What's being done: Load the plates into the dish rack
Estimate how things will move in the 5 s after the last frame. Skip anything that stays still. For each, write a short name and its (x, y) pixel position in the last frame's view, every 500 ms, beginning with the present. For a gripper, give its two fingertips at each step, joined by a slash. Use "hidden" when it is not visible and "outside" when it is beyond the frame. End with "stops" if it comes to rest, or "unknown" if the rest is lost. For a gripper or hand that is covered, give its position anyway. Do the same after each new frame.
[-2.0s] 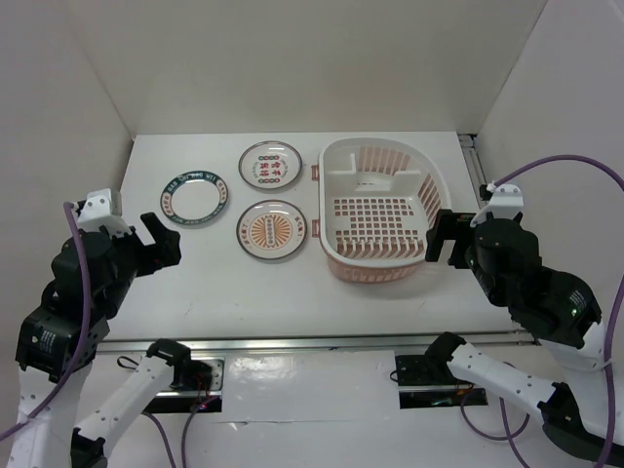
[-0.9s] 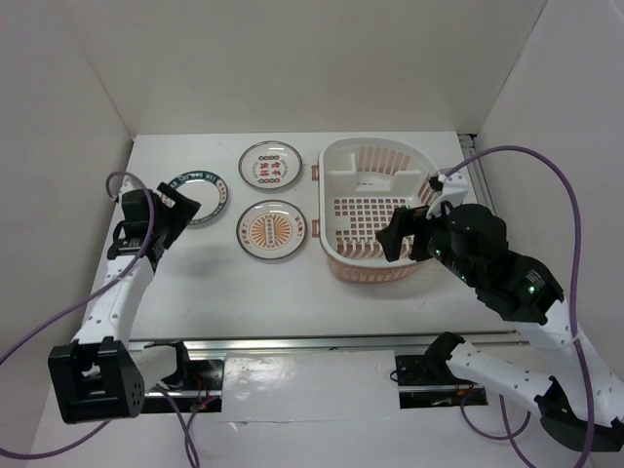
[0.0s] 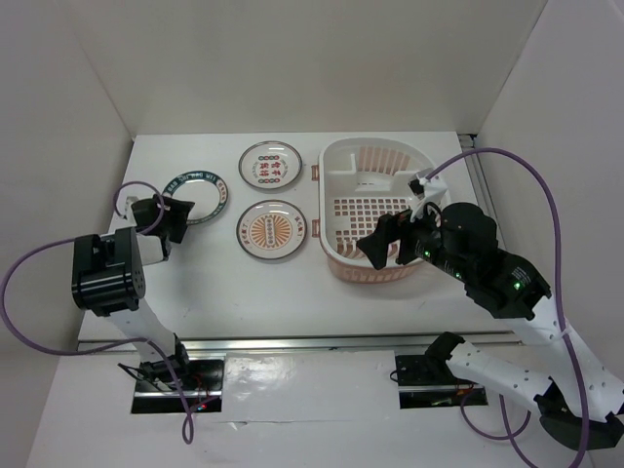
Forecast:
white plate with green rim: (194, 198) (200, 190) (193, 191) (232, 181) (258, 199) (263, 199) (268, 200) (279, 199) (359, 160) (381, 186) (374, 212)
robot's left gripper: (184, 225)/(190, 203) (185, 212)/(185, 212) (171, 204)/(171, 204) (196, 197)/(196, 197) (219, 210)/(219, 210) (221, 210)/(221, 210) (228, 210)/(228, 210) (228, 212)/(244, 212) (199, 215)/(225, 211) (191, 228)/(219, 221) (189, 228)/(218, 222)
robot's right gripper: (358, 241)/(389, 226) (349, 241)/(380, 227) (342, 238)/(373, 226) (316, 206)/(346, 192) (300, 199)/(325, 186) (318, 173)/(349, 163) (300, 188)/(325, 175) (307, 190)/(308, 190) (391, 163)/(391, 163) (407, 190)/(408, 190) (394, 211)/(395, 211)

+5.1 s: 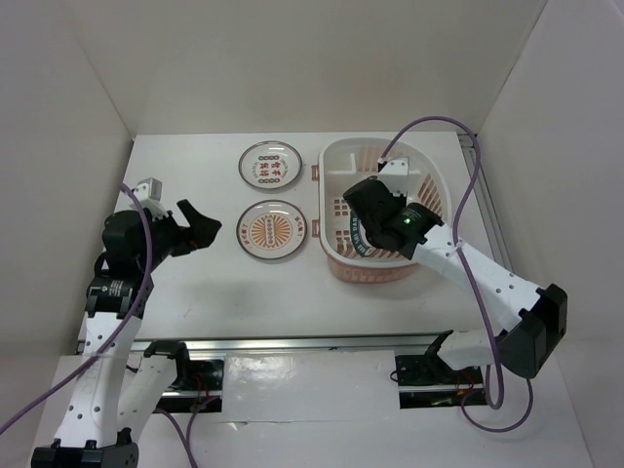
white plate with green rim: (371, 216) (373, 222) (367, 225) (363, 228) stops
plate with orange sunburst: (271, 229) (271, 229) (271, 229) (271, 229) (271, 229) (271, 229) (271, 229) (271, 229) (275, 225) (258, 205) (270, 237)
robot's left gripper: (189, 229)/(218, 222) (189, 229)/(219, 222) (189, 228)/(218, 222) (188, 229)/(218, 222) (188, 230)/(217, 223) (190, 231)/(218, 223) (225, 277)/(243, 258) (242, 249)/(252, 236) (249, 242)/(249, 242) (222, 221)/(223, 221) (233, 242)/(233, 242)
robot's right gripper: (391, 214)/(392, 214) (396, 220)/(397, 220) (391, 226)/(392, 226) (380, 229)/(387, 230) (368, 231)/(388, 231) (350, 217)/(387, 219) (330, 212)/(373, 204) (316, 228)/(356, 215) (311, 230)/(350, 215) (288, 234)/(321, 211) (293, 212)/(321, 191)

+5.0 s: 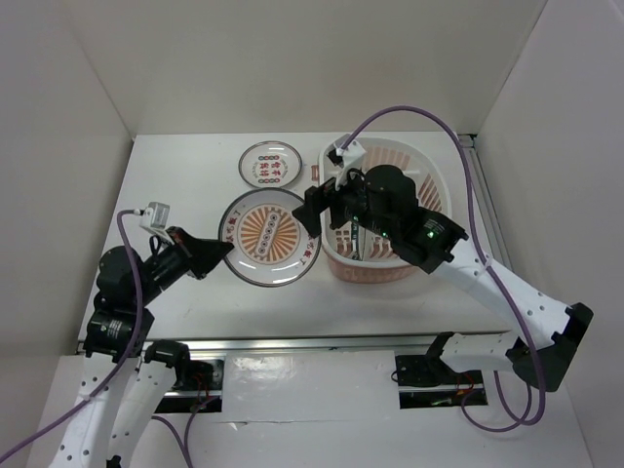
plate with orange sunburst: (269, 237) (293, 220) (349, 171) (413, 178) (399, 202) (391, 220) (387, 225) (385, 226) (380, 228) stops
robot's left gripper: (231, 241)/(231, 242) (237, 236)/(238, 236) (220, 240)/(243, 238) (215, 246)/(240, 242) (217, 246)/(241, 243) (217, 246)/(242, 243) (217, 246)/(242, 243) (217, 246)/(241, 243) (217, 246)/(241, 243) (217, 246)/(241, 243) (228, 241)/(249, 230)
robot's right gripper: (294, 210)/(324, 189) (301, 206)/(301, 206) (380, 162)/(381, 162) (440, 168)/(441, 169) (419, 193)/(419, 192) (410, 206)/(411, 206) (407, 211)/(408, 211) (407, 213)/(408, 213) (397, 216)/(408, 215) (382, 211)/(416, 209) (359, 204)/(402, 200)

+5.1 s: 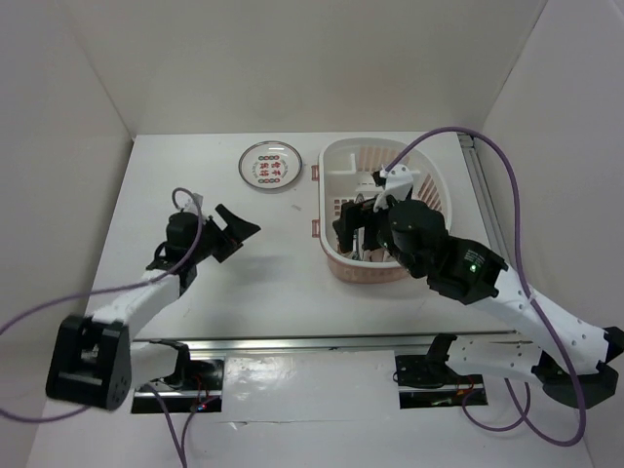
plate with red characters: (270, 165) (270, 165) (273, 163) (264, 160) (239, 158) (259, 199) (279, 203) (344, 181) (435, 167) (421, 186) (421, 198)
robot's left gripper: (240, 243)/(257, 227) (254, 220)/(265, 201) (260, 188)/(265, 175) (260, 184)/(260, 184) (220, 187)/(220, 187) (228, 224)/(229, 224) (242, 227)/(242, 227) (227, 234)/(246, 229) (213, 245)/(239, 243) (213, 252)/(239, 253) (214, 252)/(240, 253)
robot's right gripper: (334, 222)/(372, 209) (316, 237)/(348, 214) (306, 246)/(336, 222) (306, 241)/(337, 218) (318, 211)/(350, 194) (302, 195)/(328, 176) (288, 201)/(289, 200) (359, 167)/(364, 166) (448, 176)/(453, 177) (421, 180)/(426, 180) (433, 195)/(437, 195)

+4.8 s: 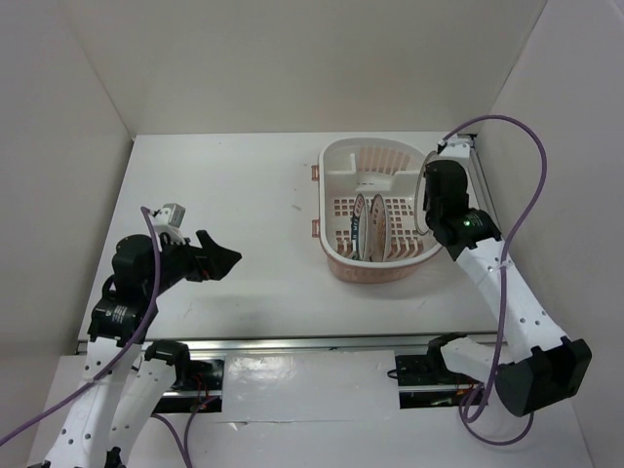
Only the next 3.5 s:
plate with red characters: (427, 193) (411, 206) (406, 212) (405, 221) (401, 226) stops
robot's right gripper: (439, 192)/(443, 193) (424, 206)/(428, 206) (420, 210)/(424, 210) (418, 221)/(422, 221) (413, 224)/(417, 224) (410, 225)/(418, 225) (400, 219)/(429, 220) (413, 191)/(455, 197)

